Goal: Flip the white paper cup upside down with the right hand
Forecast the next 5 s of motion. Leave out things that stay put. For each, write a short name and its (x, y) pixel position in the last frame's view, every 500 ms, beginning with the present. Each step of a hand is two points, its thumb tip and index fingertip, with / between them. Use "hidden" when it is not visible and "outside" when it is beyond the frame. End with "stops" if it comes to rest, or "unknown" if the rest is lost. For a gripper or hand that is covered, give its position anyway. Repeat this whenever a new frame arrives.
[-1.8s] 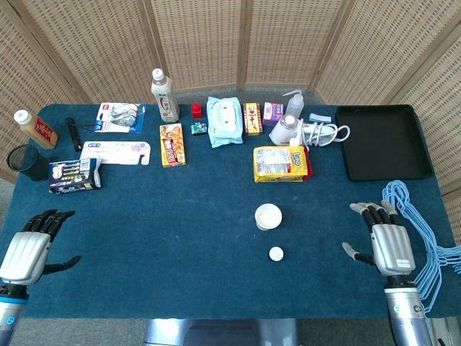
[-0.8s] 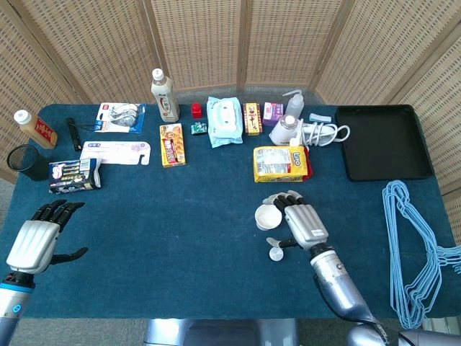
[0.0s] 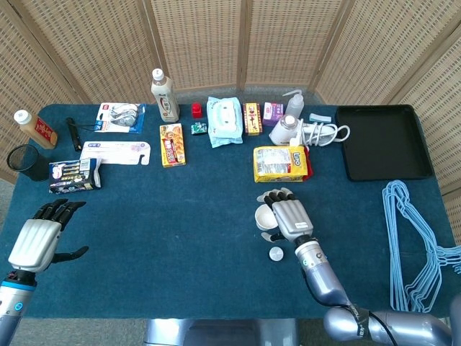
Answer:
white paper cup: (268, 217) (268, 217) (267, 218) (265, 220) (262, 218) (268, 218) (276, 217) (278, 213) stops
right robot hand: (262, 234)/(258, 200) (263, 232)/(260, 201) (263, 230)/(261, 204) (262, 229)/(261, 205) (259, 225)/(261, 205) (266, 223)/(269, 200) (271, 224)/(273, 195) (270, 225)/(267, 196) (266, 224)/(260, 197) (268, 223)/(261, 199) (269, 222)/(263, 200)

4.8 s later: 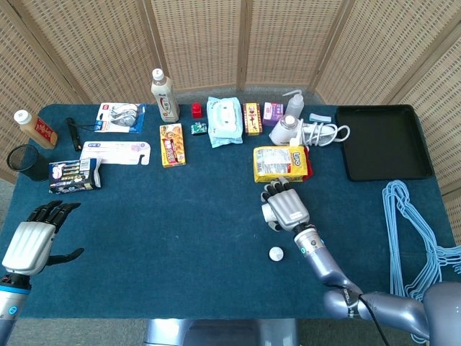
white paper cup: (277, 211) (278, 211) (275, 213) (269, 222) (267, 236) (271, 246) (273, 247) (277, 249) (278, 252) stops
right robot hand: (269, 223)/(262, 200) (269, 221)/(264, 201) (266, 221)/(265, 201) (261, 226)/(262, 206) (262, 238)/(262, 218) (267, 248)/(266, 228) (269, 249)/(268, 230) (278, 253)/(277, 231) (287, 256)/(284, 226) (295, 239)/(295, 216) (321, 224)/(323, 207)

